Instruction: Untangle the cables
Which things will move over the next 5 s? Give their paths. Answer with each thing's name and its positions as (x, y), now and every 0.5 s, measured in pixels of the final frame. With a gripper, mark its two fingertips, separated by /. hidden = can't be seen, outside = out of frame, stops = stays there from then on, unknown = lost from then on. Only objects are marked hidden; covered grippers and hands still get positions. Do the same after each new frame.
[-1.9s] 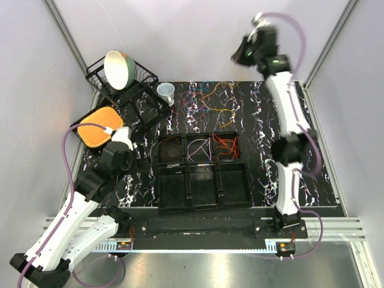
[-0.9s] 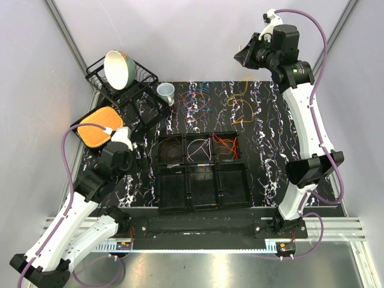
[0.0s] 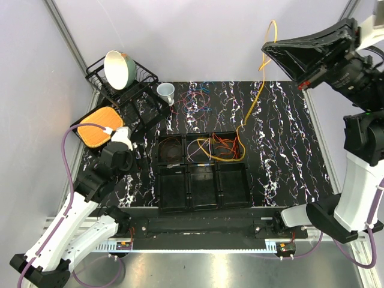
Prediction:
yellow cable: (242, 117) (228, 119) (227, 138) (202, 153) (198, 169) (200, 175) (202, 180) (204, 185) (204, 188) (205, 188) (205, 185)
robot's right gripper: (262, 42)/(262, 42) (254, 52)/(254, 52) (222, 75)/(222, 75) (185, 114)/(185, 114) (186, 153)/(186, 153) (205, 169)/(205, 169) (198, 175)/(198, 175) (192, 176)/(192, 176) (199, 183)/(199, 183) (191, 175)/(199, 173) (209, 162)/(217, 160)

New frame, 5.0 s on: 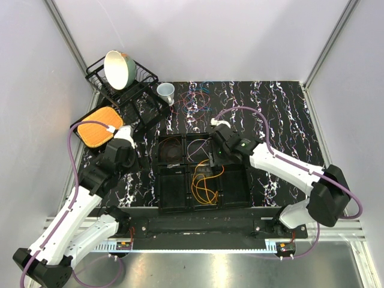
robot's left gripper: (130, 161)/(150, 160) (130, 161)/(150, 159) (130, 161)/(150, 159) (130, 161)/(150, 159) (130, 161)/(150, 159) (130, 161)/(150, 159) (132, 161)/(151, 159) (165, 128)/(183, 127) (186, 103)/(200, 107) (182, 101)/(193, 104) (187, 101)/(187, 101)
robot's right gripper: (211, 162)/(219, 161) (220, 169)/(228, 169) (218, 167)/(222, 167) (219, 168)/(219, 168) (211, 174)/(211, 174) (215, 181)/(215, 181) (218, 173)/(229, 169) (218, 160)/(231, 158) (217, 160)/(229, 159) (216, 164)/(228, 163) (217, 166)/(228, 166)

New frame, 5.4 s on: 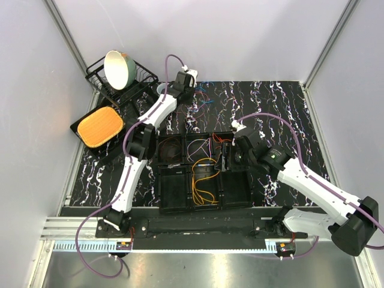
blue cable: (199, 97) (231, 84) (216, 92) (191, 114) (172, 160) (166, 174) (172, 174) (172, 177) (171, 177) (167, 169) (171, 158)
robot's left gripper: (189, 100)/(189, 100) (231, 80)/(231, 80) (200, 57)/(200, 57) (176, 91)/(176, 91) (153, 143)/(153, 143) (153, 160)/(153, 160) (161, 159)/(161, 159) (163, 166)/(163, 166) (159, 176)/(159, 176) (151, 167)/(151, 167) (160, 143)/(160, 143)
robot's right gripper: (216, 167)/(227, 166) (224, 154)/(234, 154) (238, 145)/(248, 145) (238, 145)/(248, 145) (233, 144)/(243, 144) (229, 143)/(239, 143) (228, 144)/(238, 144) (227, 145)/(237, 145) stops

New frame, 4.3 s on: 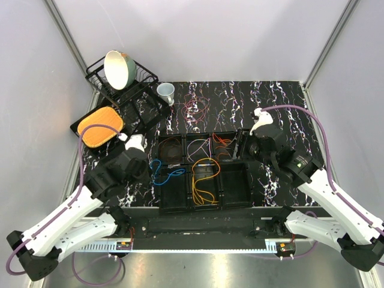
blue cable: (165, 173) (169, 162) (173, 152) (174, 160) (172, 180) (174, 182) (175, 184) (175, 188) stops
robot's left gripper: (151, 171)/(151, 171) (159, 149)/(159, 149) (158, 136)/(158, 136) (159, 143)/(159, 143) (157, 182)/(157, 182) (162, 177)/(162, 177) (164, 180)/(172, 179) (150, 165)/(171, 165) (132, 162)/(155, 163) stops
robot's right gripper: (227, 147)/(238, 147) (225, 147)/(236, 147) (225, 147)/(236, 147) (226, 148)/(236, 148) (224, 149)/(234, 149) (222, 150)/(232, 150) (214, 141)/(225, 141) (200, 120)/(212, 119) (201, 107)/(213, 108) (203, 110)/(213, 112) (195, 110)/(200, 112)

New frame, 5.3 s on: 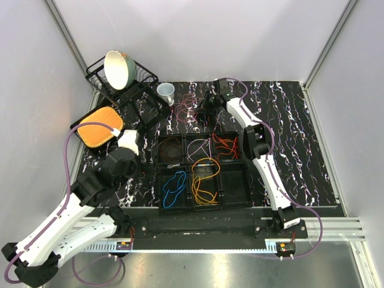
pink cable: (188, 108) (187, 108) (203, 96) (243, 91) (249, 110) (239, 133) (235, 146) (232, 157) (230, 167) (229, 172) (230, 173)
robot's right gripper: (195, 112)/(195, 112) (194, 113)/(194, 113) (214, 47)/(214, 47) (258, 33)/(258, 33) (279, 68)/(279, 68) (257, 105)/(257, 105) (246, 130)/(246, 130) (243, 138)/(243, 138) (241, 165)/(241, 165) (239, 175)/(239, 175) (234, 159)/(242, 163)

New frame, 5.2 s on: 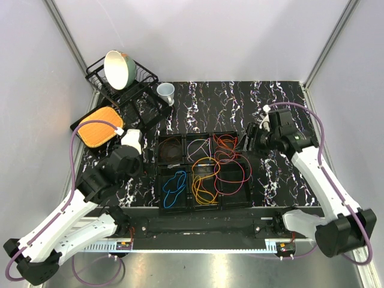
pink cable: (232, 173) (232, 173) (232, 173) (232, 173) (230, 173) (227, 171) (226, 176) (225, 179) (217, 135) (211, 128) (209, 130)
robot's right gripper: (235, 150)/(246, 154) (224, 149)/(235, 151) (223, 151)/(226, 151) (217, 159)/(225, 160) (221, 162)/(221, 162) (226, 136)/(226, 136) (235, 131)/(235, 131) (234, 153)/(234, 153) (223, 85)/(223, 85) (215, 77)/(215, 77) (211, 83)/(211, 83)

